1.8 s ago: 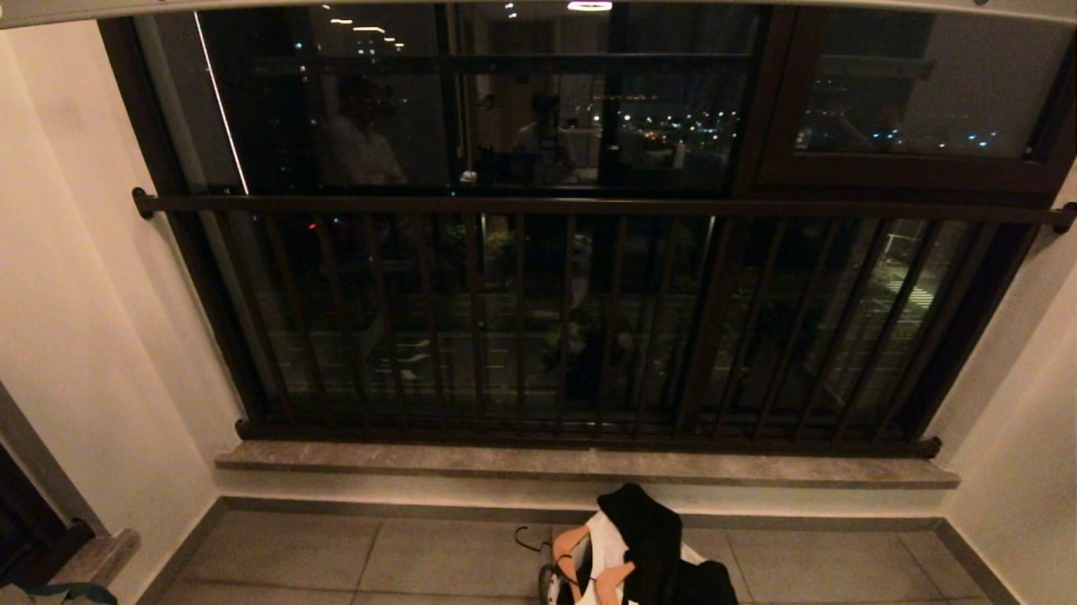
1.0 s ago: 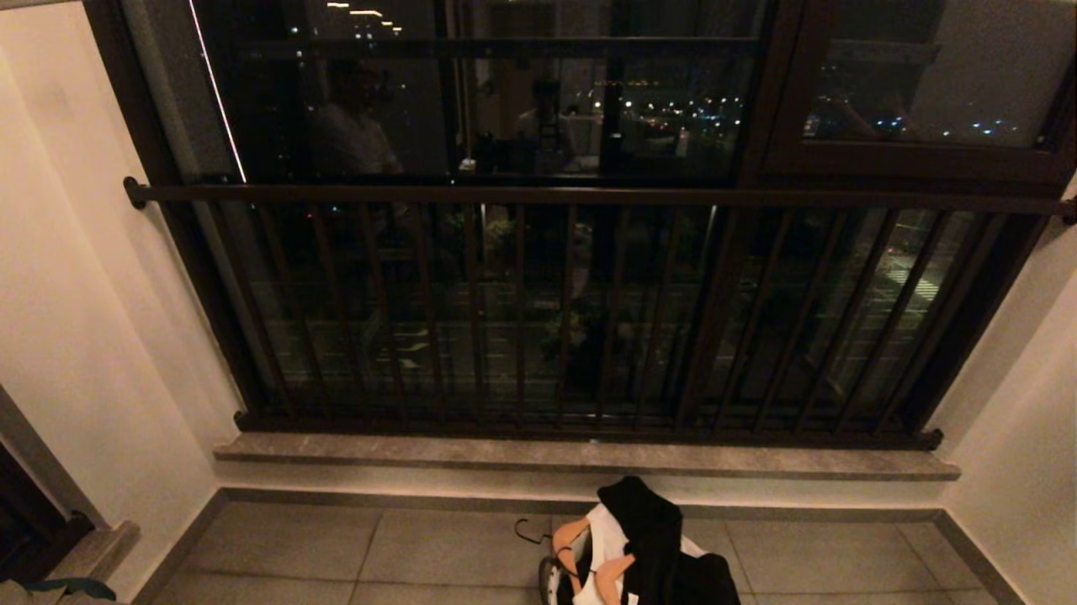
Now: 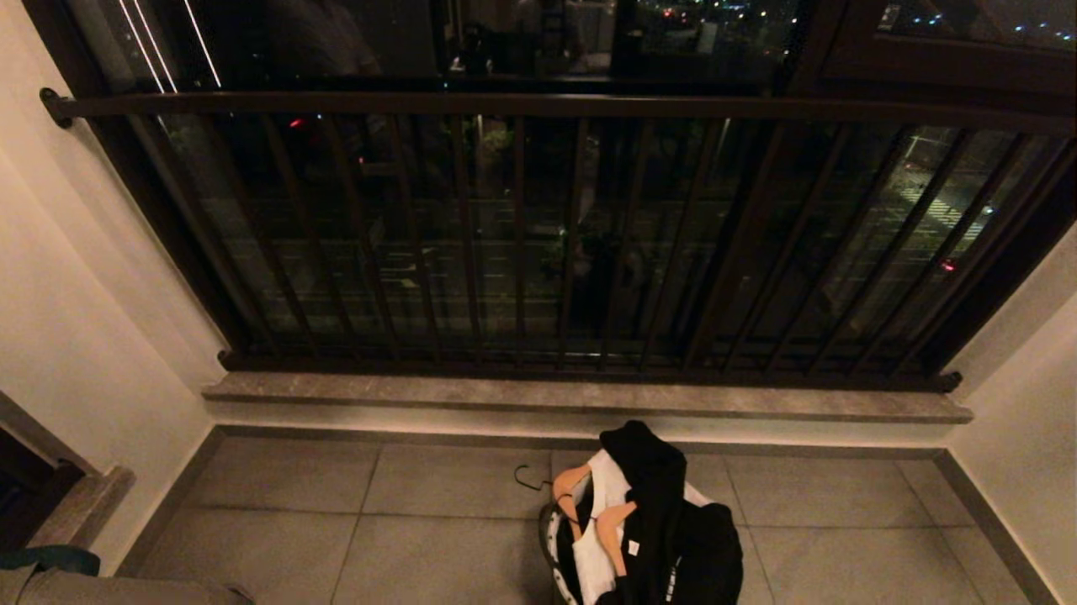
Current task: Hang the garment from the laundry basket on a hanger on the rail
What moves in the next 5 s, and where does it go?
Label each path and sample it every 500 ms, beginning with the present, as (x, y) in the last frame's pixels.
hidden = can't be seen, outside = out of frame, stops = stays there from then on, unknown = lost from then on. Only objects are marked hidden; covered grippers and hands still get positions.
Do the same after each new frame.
black T-shirt on wooden hanger: (666, 524) (672, 505) (678, 485) (696, 461) (715, 443) (733, 425) (749, 408) (762, 399) (798, 398) (819, 398) (819, 398)
robot's right gripper: outside outside outside outside outside outside outside outside outside outside (980, 537)

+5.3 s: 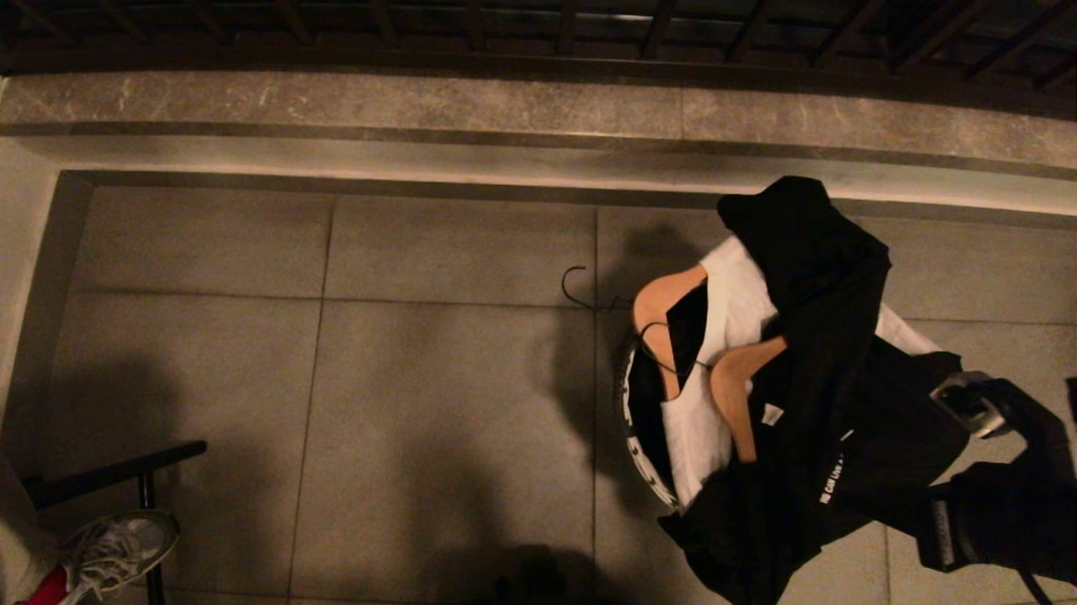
black T-shirt on wooden hanger: (819, 398) (819, 398) (819, 398) (819, 398) (819, 398) (820, 397) (825, 391) (829, 386) (858, 384) (908, 385) (951, 389)
robot's right gripper: (884, 515) (784, 448) (767, 430) (744, 420) (734, 419) (734, 404) (735, 402) (756, 396) (808, 341) (996, 193) outside

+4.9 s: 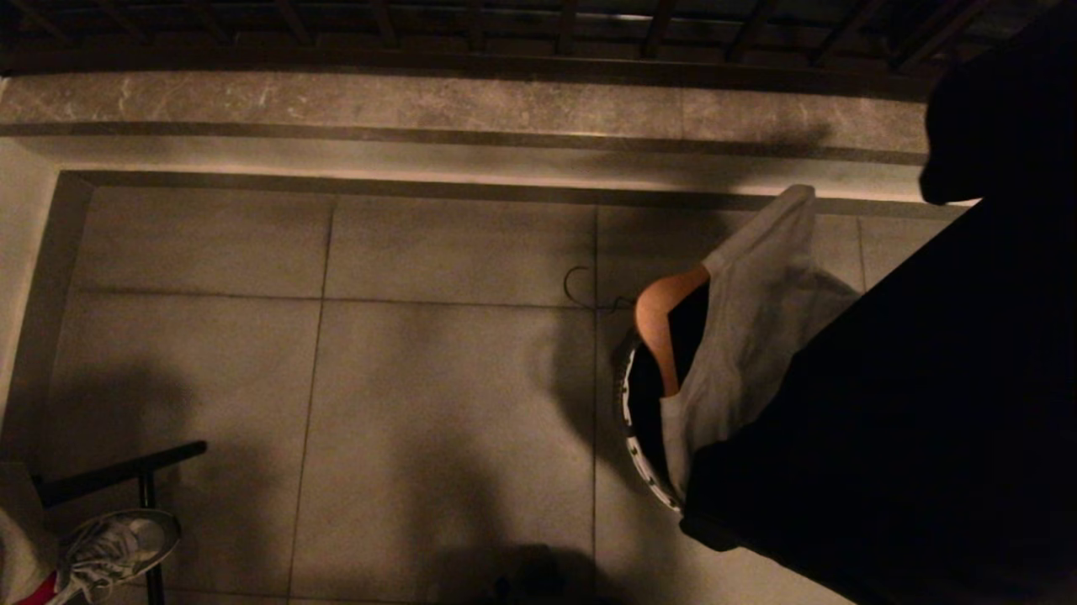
black T-shirt on wooden hanger: (951, 387) (951, 403) (956, 423) (960, 457) (966, 460) (967, 455) (968, 450) (969, 435) (963, 429) (981, 484) (1001, 549)

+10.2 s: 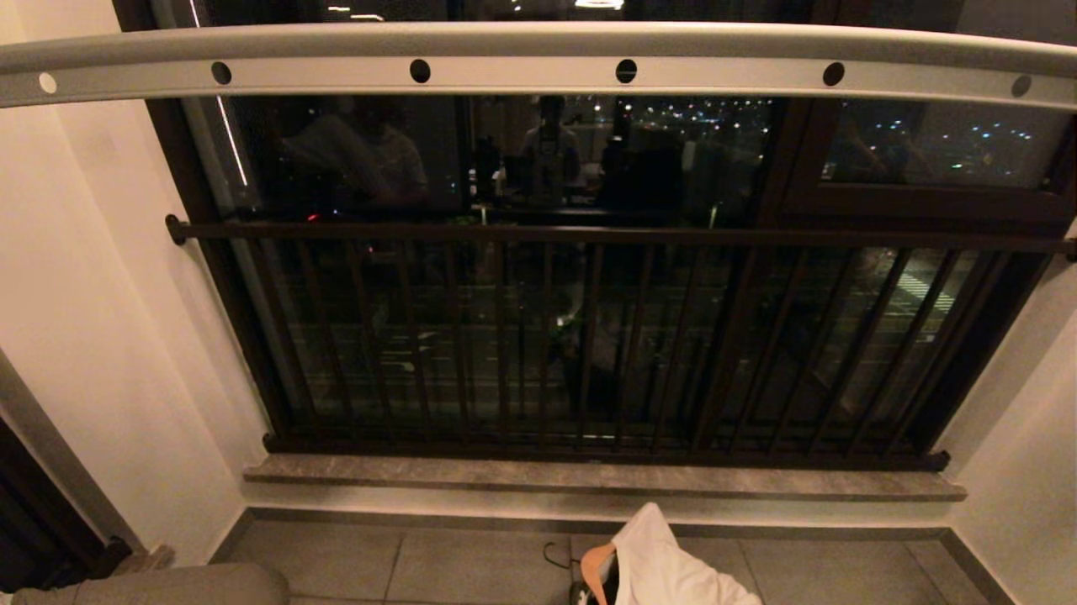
black T-shirt on wooden hanger: hidden hidden hidden hidden hidden hidden (1061, 536) (959, 462) (840, 461) (725, 454) (684, 452)
robot's right gripper: outside outside outside outside outside outside outside outside (964, 394) (734, 323) (695, 326)

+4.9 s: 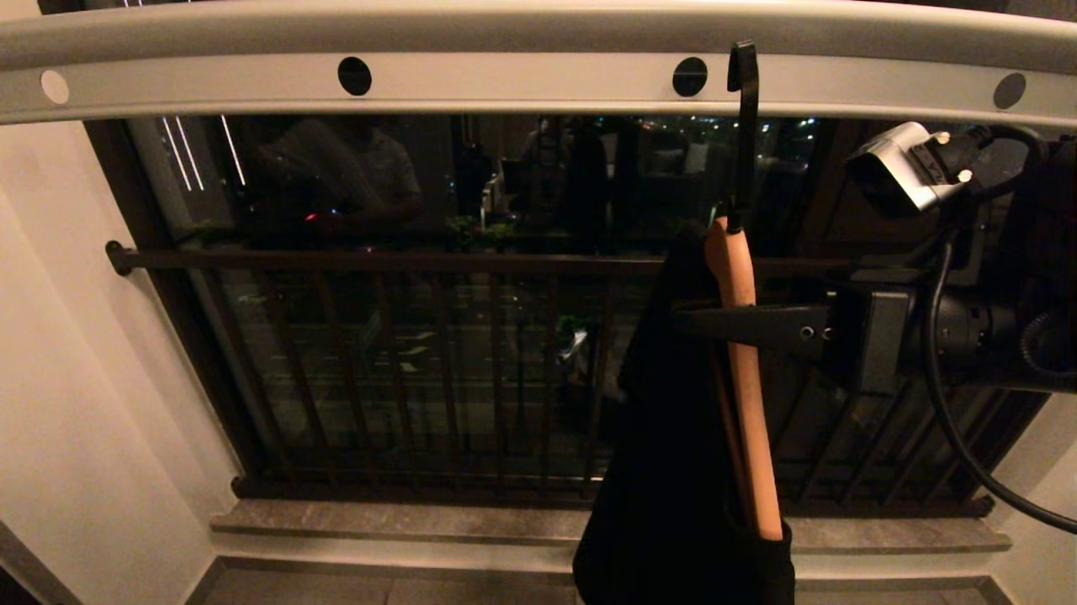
black T-shirt on wooden hanger: (685, 454) (679, 444) (673, 440) (668, 436) (664, 433) (662, 432) (659, 431) (655, 434) (664, 440) (698, 445) (724, 447)
robot's right gripper: (698, 327) (675, 308) (684, 306) (674, 296) (662, 294) (659, 296) (661, 293) (662, 291) (663, 291) (686, 281) (731, 288)

